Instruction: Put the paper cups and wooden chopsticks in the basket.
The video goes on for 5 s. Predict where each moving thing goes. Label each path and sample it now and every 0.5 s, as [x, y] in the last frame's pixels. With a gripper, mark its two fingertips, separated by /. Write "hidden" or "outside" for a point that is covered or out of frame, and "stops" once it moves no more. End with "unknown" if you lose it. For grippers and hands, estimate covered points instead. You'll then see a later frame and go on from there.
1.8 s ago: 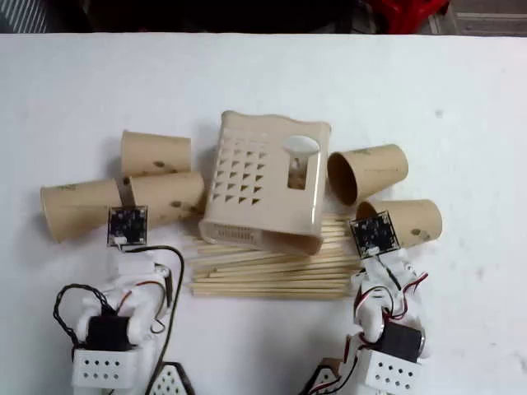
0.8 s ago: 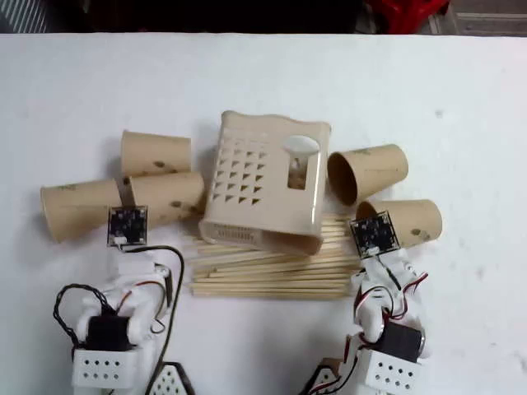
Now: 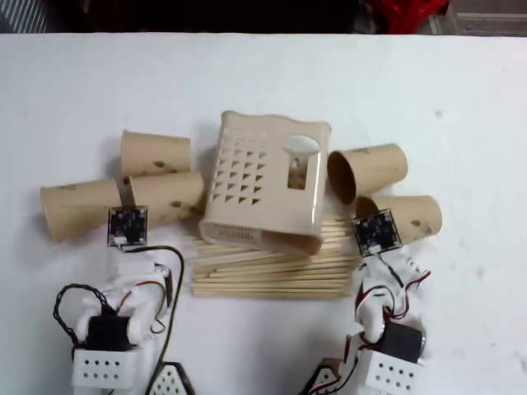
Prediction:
beige plastic basket: [265, 183] [265, 183] [265, 183] [265, 183] [265, 183] [275, 149] [285, 128] [289, 123] [290, 123] [289, 118] [286, 89]
left gripper: [142, 245]/[133, 245] [142, 245]/[133, 245] [142, 245]/[133, 245] [142, 245]/[133, 245] [142, 245]/[133, 245] [142, 245]/[133, 245] [142, 245]/[133, 245] [153, 248]/[145, 247] [125, 216]/[117, 212] [148, 180]/[142, 174] [242, 159]/[229, 150]
right gripper: [372, 251]/[382, 248] [390, 225]/[406, 221] [315, 150]/[350, 136] [308, 154]/[341, 141] [300, 159]/[333, 146] [317, 136]/[338, 132] [336, 104]/[356, 101] [345, 93]/[364, 89] [347, 89]/[368, 84] [343, 84]/[363, 79] [338, 64]/[359, 63]

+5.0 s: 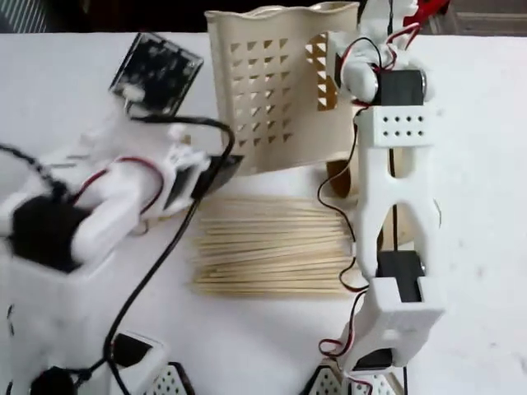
beige plastic basket: [286, 89] [285, 89] [284, 89] [284, 98] [288, 108] [295, 109] [302, 112] [289, 103] [281, 116] [276, 124] [269, 117]
brown paper cup: [399, 220] [399, 220] [399, 220] [401, 223] [402, 224] [403, 225] [408, 232] [411, 236] [414, 240] stops
brown paper cup: [367, 172] [367, 172] [367, 172] [368, 175] [369, 179] [371, 181] [379, 186] [373, 182] [373, 184] stops
left gripper: [242, 159]/[229, 150] [235, 141]/[206, 133] [228, 122]/[184, 115] [224, 115]/[168, 110] [231, 122]/[169, 115] [250, 143]/[190, 127] [273, 166]/[219, 137] [245, 152]/[192, 136] [225, 136]/[173, 128] [218, 135]/[167, 127] [222, 150]/[172, 138]
right gripper: [338, 64]/[359, 63] [335, 70]/[355, 68] [331, 75]/[351, 73] [325, 84]/[346, 81] [325, 86]/[346, 83] [330, 79]/[351, 77] [334, 80]/[355, 80] [330, 84]/[350, 84] [321, 99]/[344, 97] [314, 106]/[338, 104] [311, 100]/[334, 98]

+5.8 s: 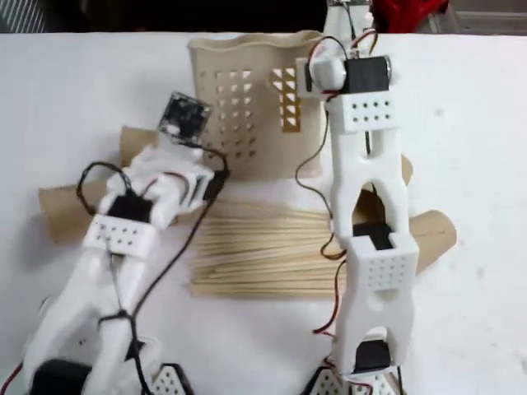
beige plastic basket: [259, 105] [255, 95] [257, 107] [261, 114] [265, 120] [269, 124] [272, 117] [276, 110] [278, 107] [283, 111] [288, 112]
left gripper: [228, 174]/[179, 155] [236, 158]/[191, 143] [236, 162]/[193, 146] [230, 134]/[183, 124] [225, 106]/[173, 101] [222, 84]/[168, 82] [230, 86]/[185, 83] [239, 88]/[202, 84] [239, 89]/[217, 85] [234, 91]/[225, 88] [239, 95]/[229, 91]
right gripper: [306, 91]/[327, 88] [295, 105]/[316, 102] [291, 117]/[314, 113] [296, 123]/[320, 119] [302, 129]/[327, 125] [306, 132]/[332, 129] [307, 128]/[333, 126] [307, 124]/[334, 123] [308, 121]/[338, 120] [315, 116]/[348, 112] [321, 111]/[358, 105]

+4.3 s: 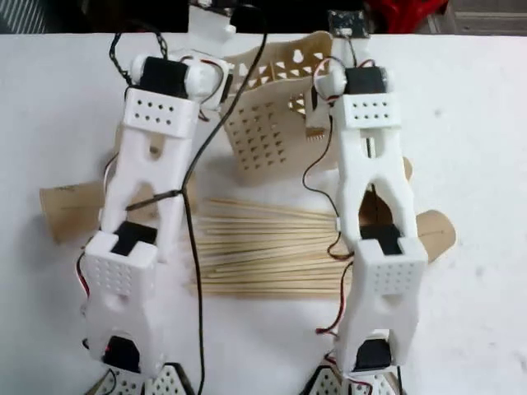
beige plastic basket: [282, 109] [285, 114] [292, 109] [270, 131] stops
brown paper cup: [415, 243] [415, 243] [415, 243] [415, 243] [415, 243] [415, 243] [415, 243] [414, 243] [405, 238] [421, 239] [441, 220]
left gripper: [233, 89]/[223, 86] [236, 93]/[227, 90] [242, 97]/[233, 93] [232, 91]/[221, 86] [236, 91]/[201, 79] [204, 70]/[165, 59] [183, 137]/[149, 120] [173, 208]/[145, 188] [176, 232]/[150, 214] stops
right gripper: [313, 117]/[345, 114] [318, 114]/[353, 109] [325, 105]/[366, 99] [343, 100]/[385, 94] [393, 123]/[437, 117] [399, 168]/[443, 152] [392, 221]/[432, 201] [383, 255]/[419, 232] [383, 253]/[411, 236] [418, 246]/[434, 239] [451, 222]/[462, 221]

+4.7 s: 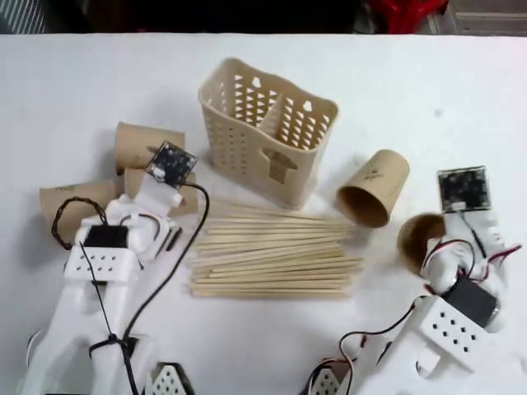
brown paper cup: [435, 241] [445, 206] [455, 171] [388, 141] [321, 112] [295, 106] [295, 118] [295, 123] stops
brown paper cup: [374, 188] [374, 188] [374, 188] [374, 188] [374, 188] [374, 188] [374, 188] [374, 188] [375, 188] [375, 188] [380, 197]
right gripper: [440, 242]/[450, 239] [458, 209]/[469, 209] [476, 177]/[487, 178] [411, 142]/[422, 141] [346, 107]/[357, 105] [324, 108]/[342, 101] [330, 133]/[359, 118] [339, 158]/[377, 136] [352, 184]/[396, 156] [365, 209]/[414, 175] [390, 204]/[399, 198]

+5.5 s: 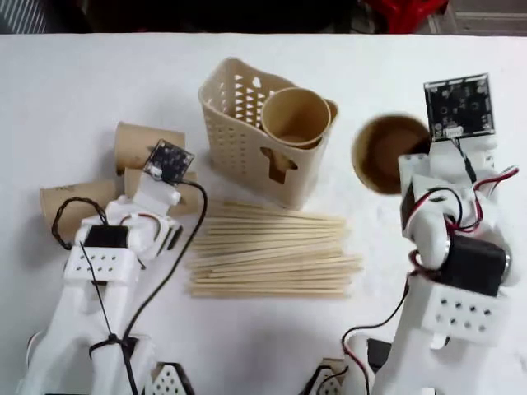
beige plastic basket: [268, 132] [268, 132] [268, 132] [268, 132] [268, 131] [264, 117] stops
brown paper cup: [295, 123] [295, 123] [295, 123] [295, 123] [296, 121] [296, 102] [296, 95] stops
brown paper cup: [394, 155] [336, 104] [304, 100] [296, 116] [296, 117] [297, 98] [297, 92] stops
left gripper: [179, 231]/[152, 214] [179, 231]/[152, 214] [179, 231]/[152, 214] [179, 231]/[152, 214] [179, 231]/[152, 214] [179, 231]/[152, 214] [164, 218]/[136, 202] [139, 195]/[109, 183] [66, 184]/[35, 175] [51, 198]/[25, 199] [56, 203]/[36, 209]
right gripper: [422, 149]/[433, 146] [367, 94]/[382, 93] [332, 92]/[346, 91] [319, 113]/[330, 110] [317, 120]/[329, 117] [318, 100]/[331, 96] [319, 97]/[338, 91] [324, 100]/[351, 91] [341, 166]/[370, 155] [347, 232]/[369, 223] [351, 248]/[366, 242]

